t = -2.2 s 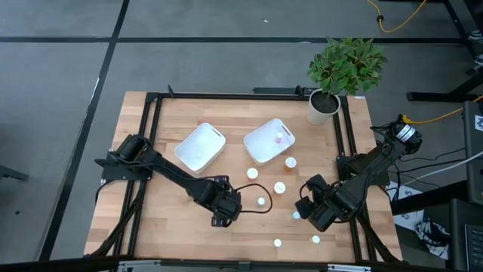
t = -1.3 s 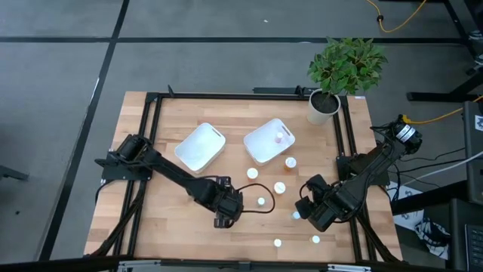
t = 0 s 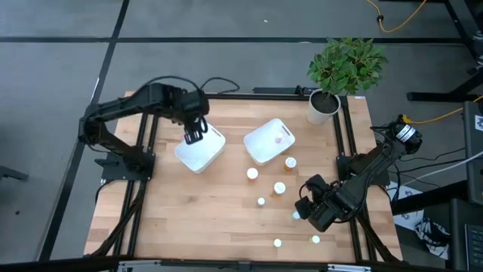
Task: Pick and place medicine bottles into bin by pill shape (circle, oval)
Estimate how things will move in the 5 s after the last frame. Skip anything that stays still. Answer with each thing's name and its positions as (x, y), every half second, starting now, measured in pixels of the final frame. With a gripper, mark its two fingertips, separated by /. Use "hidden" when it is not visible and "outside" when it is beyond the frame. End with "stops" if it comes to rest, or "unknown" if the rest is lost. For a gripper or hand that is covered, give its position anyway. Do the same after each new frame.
robot's left gripper: (195, 116)/(198, 125) (196, 123)/(199, 131) (202, 131)/(204, 139) (203, 135)/(206, 143) (203, 134)/(206, 143) (204, 131)/(208, 142) (220, 141)/(224, 151) (240, 160)/(240, 174) (242, 164)/(243, 178) (255, 165)/(257, 179) (261, 167)/(261, 181)

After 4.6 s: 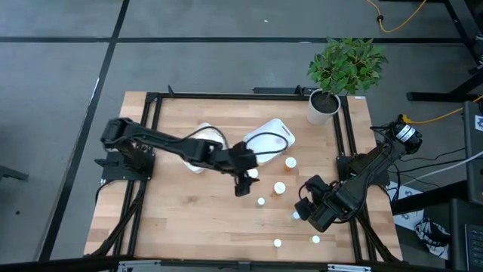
robot's left gripper: (258, 165)/(259, 179) (261, 168)/(261, 182) (260, 164)/(260, 178) (256, 160)/(258, 175) (257, 151)/(261, 168) (252, 162)/(255, 179) (252, 166)/(255, 181) (252, 167)/(255, 181) (252, 172)/(253, 181) (218, 147)/(221, 156) (210, 139)/(214, 147)

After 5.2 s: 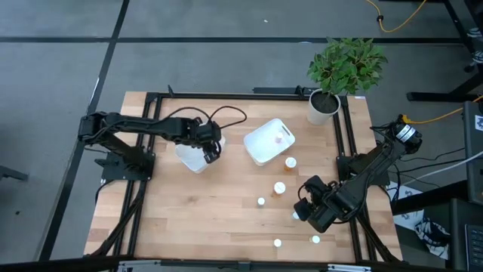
robot's left gripper: (212, 138)/(215, 145) (212, 140)/(215, 147) (212, 140)/(217, 149) (217, 136)/(222, 146) (244, 159)/(245, 170) (244, 179)/(242, 192) stops
robot's right gripper: (302, 202)/(313, 195) (302, 202)/(313, 195) (302, 202)/(313, 195) (302, 202)/(313, 195) (302, 202)/(313, 195) (300, 200)/(311, 193) (294, 215)/(302, 205) (294, 220)/(303, 211) stops

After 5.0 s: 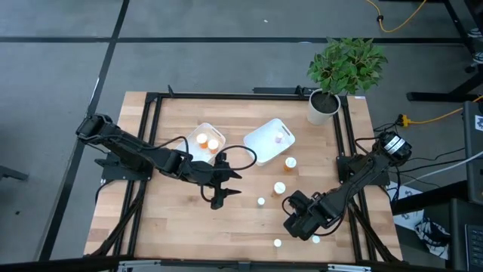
robot's left gripper: (242, 178)/(241, 191) (242, 178)/(241, 191) (241, 178)/(241, 191) (239, 180)/(239, 193) (226, 180)/(226, 194) stops
robot's right gripper: (293, 218)/(300, 212) (296, 221)/(299, 216) (281, 206)/(283, 199) (269, 157)/(273, 152) (263, 141)/(267, 137) (267, 134)/(271, 131) (265, 139)/(269, 136) (263, 138)/(268, 134) (261, 136)/(267, 131) (268, 149)/(273, 142) (304, 205)/(308, 196)

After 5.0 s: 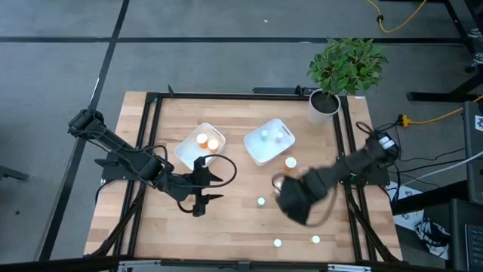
robot's right gripper: (304, 205)/(308, 196) (323, 241)/(330, 234) (318, 249)/(325, 242) (317, 247)/(324, 240) (312, 243)/(319, 237) (313, 243)/(320, 236) (314, 242)/(318, 237) (312, 234)/(316, 231) (291, 183)/(295, 179) (275, 153)/(278, 149) (274, 149)/(277, 145)

